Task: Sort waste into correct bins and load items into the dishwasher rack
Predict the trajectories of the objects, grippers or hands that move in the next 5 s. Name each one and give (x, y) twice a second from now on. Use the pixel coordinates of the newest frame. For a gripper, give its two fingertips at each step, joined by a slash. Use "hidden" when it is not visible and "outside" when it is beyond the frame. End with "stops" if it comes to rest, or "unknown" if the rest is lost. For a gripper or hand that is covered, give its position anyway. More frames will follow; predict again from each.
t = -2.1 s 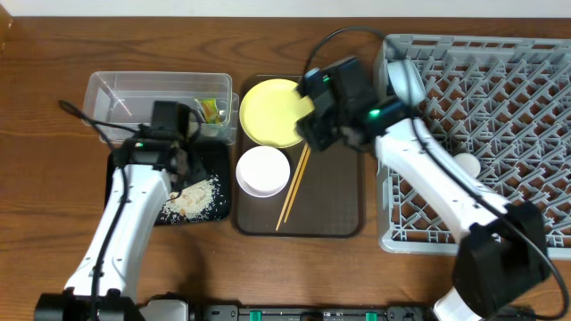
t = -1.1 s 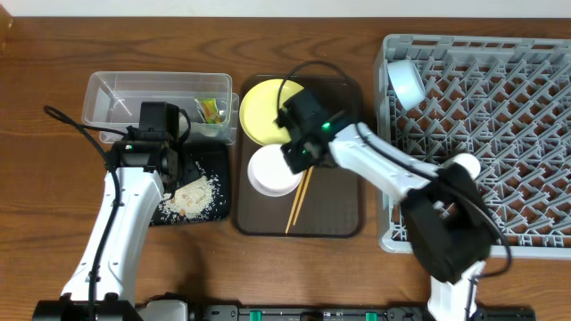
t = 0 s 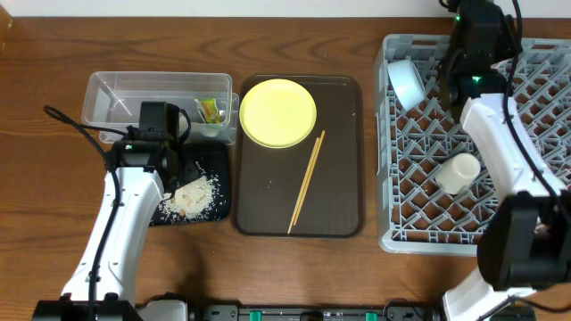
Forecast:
pale pink bowl: hidden (497, 66) (479, 67) (485, 58) (490, 58) (484, 63) (466, 74) (451, 86) hidden (451, 86) (451, 86)
right gripper: (489, 45)/(498, 50) (501, 55)/(509, 64) (486, 54)/(492, 65) (492, 44)/(497, 54) (496, 43)/(501, 53) (491, 50)/(496, 60) (461, 58)/(468, 72) (421, 71)/(428, 93) (371, 98)/(374, 123) (320, 130)/(327, 149) (314, 150)/(327, 161)

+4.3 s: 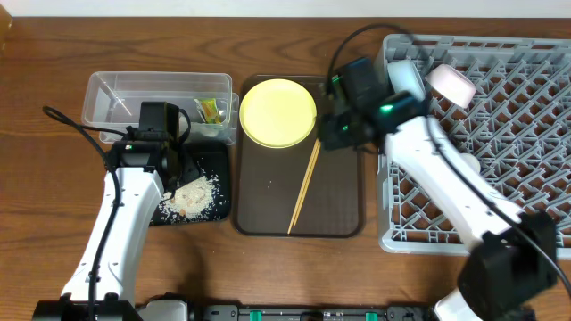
wooden chopstick: (309, 178) (310, 179) (311, 180) (318, 182) (338, 174) (380, 154) (404, 156) hidden hidden hidden hidden
wooden chopstick: (303, 185) (302, 184) (300, 183) (295, 181) (290, 179) (290, 179) (290, 179) (290, 179) (290, 179) (290, 179) (307, 184)
right gripper: (323, 121)/(327, 144) (316, 142)/(327, 156) (310, 162)/(327, 168) (313, 175)/(328, 176) (333, 167)/(341, 167) (376, 146)/(384, 146) (400, 147)/(408, 147) (379, 150)/(390, 151) (340, 144)/(356, 148) (292, 172)/(310, 176) (301, 184)/(312, 184)

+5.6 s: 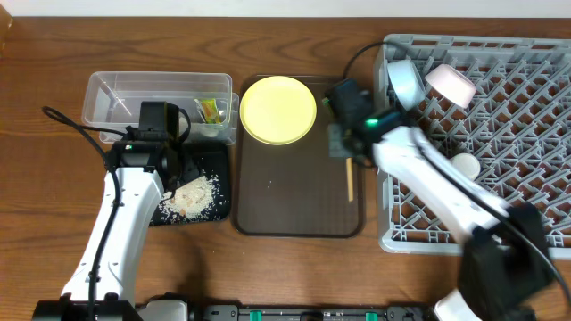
wooden chopstick: (348, 148) (417, 145) (397, 169) (400, 177) stops
yellow plate: (277, 110) (277, 110) (277, 110) (277, 110) (277, 110) (278, 114) (289, 130) (343, 109) (433, 128) (420, 133) (437, 130)
right gripper: (344, 150)/(352, 150) (412, 144)/(420, 145) (393, 155)/(401, 155) (384, 123)/(401, 127) (321, 105)/(325, 127) (312, 116)/(314, 131) (319, 122)/(321, 132) (370, 105)/(372, 116) (438, 121)/(442, 132) (432, 125)/(435, 136) (436, 128)/(443, 136)

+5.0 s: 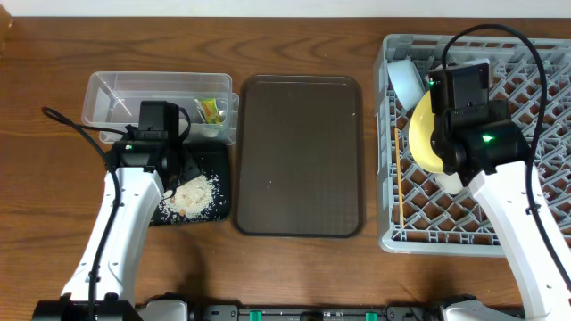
yellow plate: (437, 130) (429, 132) (414, 136) (411, 143) stops
left gripper: (170, 191)/(197, 176) (170, 191)/(197, 176) (170, 190)/(198, 174) (168, 188)/(202, 171) (166, 190)/(205, 176) (164, 182)/(211, 172) (154, 194)/(204, 187) (148, 205)/(197, 198) stops
right gripper: (436, 128)/(443, 136) (426, 130)/(433, 137) (403, 134)/(411, 139) (398, 136)/(414, 141) (409, 116)/(407, 142) (409, 142)/(404, 170) (411, 171)/(407, 202) (413, 181)/(410, 215) (414, 184)/(410, 217) (439, 166)/(493, 175) (429, 177)/(483, 177)

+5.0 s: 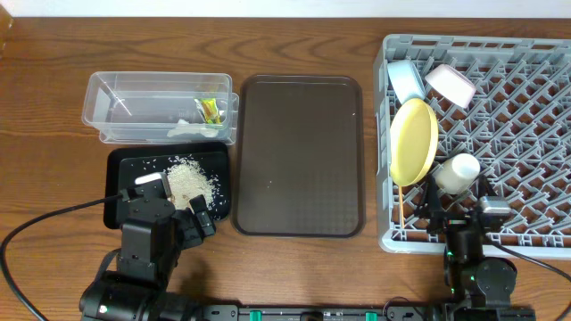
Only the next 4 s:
left gripper: (148, 205)/(197, 198) (148, 205)/(197, 198) (148, 205)/(197, 198) (148, 205)/(197, 198) (137, 197)/(189, 184) (141, 196)/(196, 176) (145, 196)/(203, 178) stops
right gripper: (429, 177)/(483, 177) (425, 180)/(479, 178) (421, 183)/(474, 180) stops

